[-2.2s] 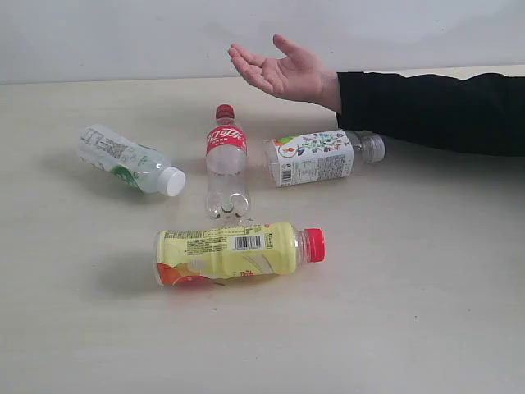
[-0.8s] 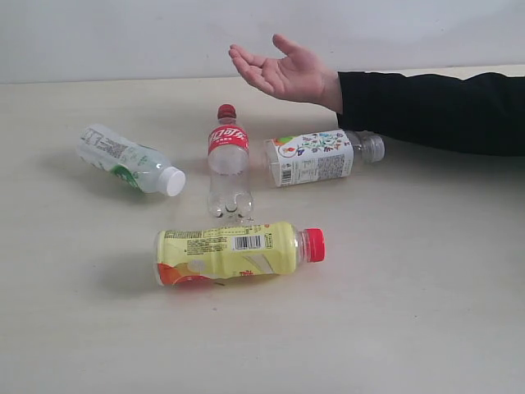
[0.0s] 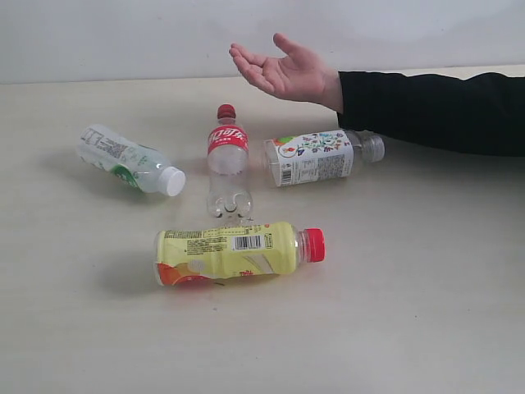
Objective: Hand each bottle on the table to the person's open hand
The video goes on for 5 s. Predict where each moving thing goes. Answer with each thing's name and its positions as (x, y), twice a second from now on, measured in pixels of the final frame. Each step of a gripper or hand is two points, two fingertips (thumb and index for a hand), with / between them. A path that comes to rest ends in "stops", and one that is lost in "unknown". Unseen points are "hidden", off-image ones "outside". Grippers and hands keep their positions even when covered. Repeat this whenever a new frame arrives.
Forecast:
yellow bottle with red cap: (238, 254) (238, 254) (238, 254) (238, 254) (238, 254) (238, 254) (238, 254) (232, 265) (217, 293) (273, 181) (322, 56)
robot's left gripper: outside outside (125, 141)/(126, 142) (200, 195)/(204, 258) (197, 217)/(198, 276) (198, 235)/(199, 292) (206, 229)/(208, 286) (203, 244)/(205, 286) (178, 284)/(167, 331) (254, 138)/(283, 177) (313, 67)/(365, 66)

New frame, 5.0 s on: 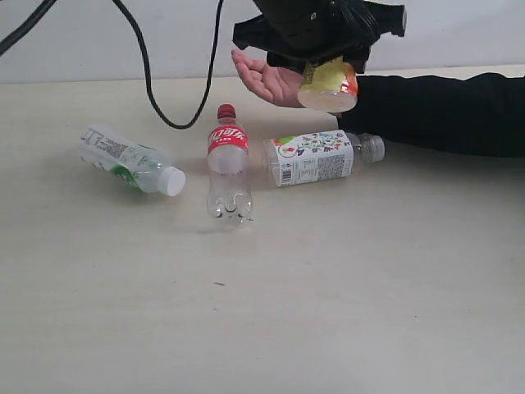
yellow bottle with red cap: (322, 56) (313, 37) (305, 33) (297, 41) (289, 58) (288, 76) (297, 64) (327, 54) (515, 72) hidden hidden
person's hand: (276, 39)/(233, 52) (276, 39)/(232, 51) (276, 39)/(233, 50) (277, 40)/(235, 51) (281, 44)/(240, 55) (294, 51)/(249, 62) (306, 42)/(265, 58) (337, 30)/(301, 52) (473, 7)/(463, 25) (392, 3)/(366, 15) (312, 0)/(268, 5)
robot's left gripper: (313, 67)/(365, 66) (330, 59)/(362, 23) (321, 63)/(351, 28) (311, 77)/(340, 44) (300, 103)/(327, 73) (293, 115)/(319, 86) (291, 118)/(332, 74) (286, 106)/(332, 69) (189, 71)/(243, 79) (143, 76)/(182, 111) (70, 95)/(90, 150)

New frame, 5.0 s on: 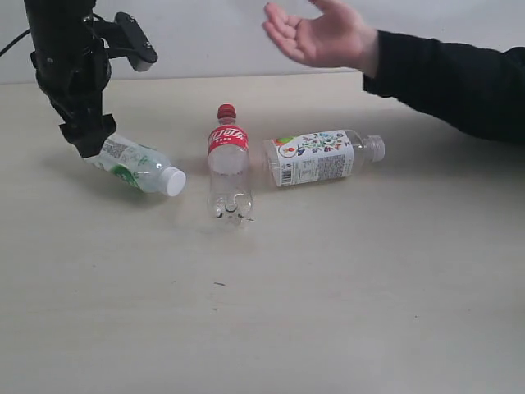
white bottle with green label: (130, 161) (130, 161) (130, 161) (130, 161) (127, 164) (104, 155) (165, 114) (289, 59) (300, 42) (285, 47) (276, 66)
person's hand: (312, 0)/(268, 5) (279, 23)/(242, 38) (277, 26)/(240, 42) (276, 29)/(239, 45) (275, 30)/(238, 47) (275, 30)/(238, 48) (275, 31)/(238, 49) (276, 32)/(237, 51) (277, 38)/(239, 58) (279, 41)/(241, 62) (285, 45)/(245, 67)
robot's left gripper: (70, 95)/(90, 150) (101, 102)/(90, 155) (122, 108)/(101, 158) (135, 135)/(110, 181) (137, 146)/(121, 177) (111, 159)/(99, 191) (81, 97)/(90, 136) (272, 69)/(319, 58) (296, 60)/(331, 31) (301, 49)/(329, 16) (277, 78)/(299, 45)

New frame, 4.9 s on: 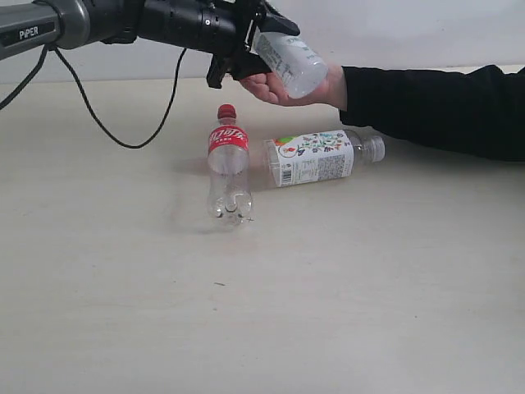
white bottle with green label: (280, 56) (274, 72) (274, 70) (275, 68) (355, 73) (508, 89) hidden hidden hidden hidden hidden
person's hand: (281, 43)/(244, 64) (287, 46)/(245, 70) (286, 46)/(244, 70) (285, 45)/(243, 70) (360, 43)/(321, 61) (504, 41)/(473, 48) outside (333, 13)/(297, 27) (286, 36)/(252, 48) (281, 41)/(246, 57) (278, 41)/(244, 63)
robot's left gripper: (283, 71)/(306, 37) (270, 89)/(291, 58) (269, 90)/(301, 36) (272, 95)/(304, 40) (254, 98)/(289, 48) (213, 112)/(258, 101) (192, 125)/(248, 137) (187, 118)/(248, 126) (202, 146)/(258, 154) (206, 173)/(258, 184) (216, 180)/(245, 187)

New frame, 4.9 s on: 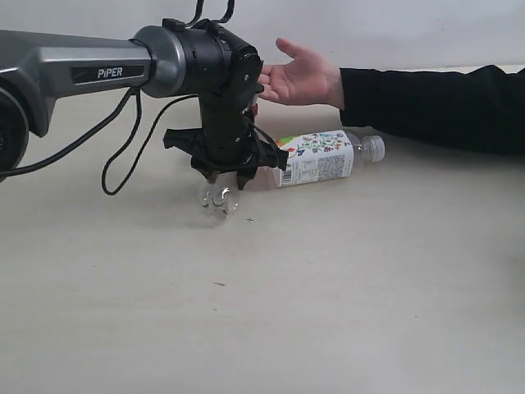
clear cola bottle with red label: (231, 162) (202, 145) (213, 115) (249, 78) (277, 45) (277, 41) (287, 62) (286, 69) (283, 77) (287, 78) (320, 81)
person's hand: (278, 41)/(244, 62) (278, 43)/(242, 65) (279, 45)/(240, 68) (280, 46)/(238, 70) (281, 47)/(237, 72) (285, 49)/(236, 74) (292, 49)/(239, 75) (294, 51)/(248, 72) (292, 54)/(255, 70) (295, 53)/(258, 70) (324, 44)/(288, 66)
robot's left gripper: (217, 180)/(246, 187) (178, 172)/(207, 182) (170, 110)/(204, 119) (259, 74)/(294, 70) (282, 42)/(317, 35) (282, 66)/(314, 54) (294, 86)/(319, 66) (292, 100)/(317, 83) (285, 104)/(310, 87) (281, 114)/(322, 84) (276, 95)/(328, 60)

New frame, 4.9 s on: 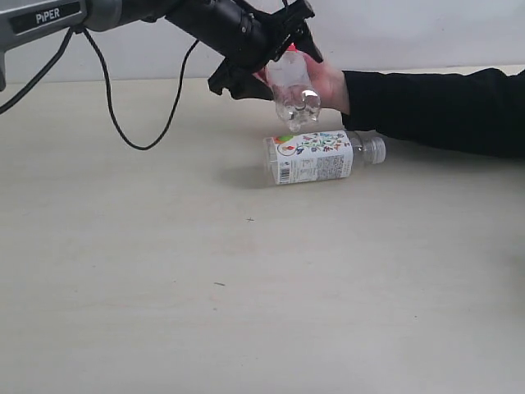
clear cola bottle with red label: (290, 80) (440, 88) hidden hidden hidden hidden hidden hidden hidden hidden hidden
person's hand: (295, 51)/(256, 71) (439, 17)/(418, 47) outside outside (310, 0)/(267, 3) (290, 30)/(247, 41) (278, 48)/(235, 63) (279, 46)/(236, 60) stops
robot's left gripper: (277, 97)/(325, 64) (252, 93)/(312, 71) (273, 133)/(311, 145) (234, 114)/(235, 115) (64, 195)/(66, 195) (40, 234)/(41, 235) stops
robot's right gripper: outside outside outside outside outside outside outside outside outside outside (384, 109)/(384, 109)

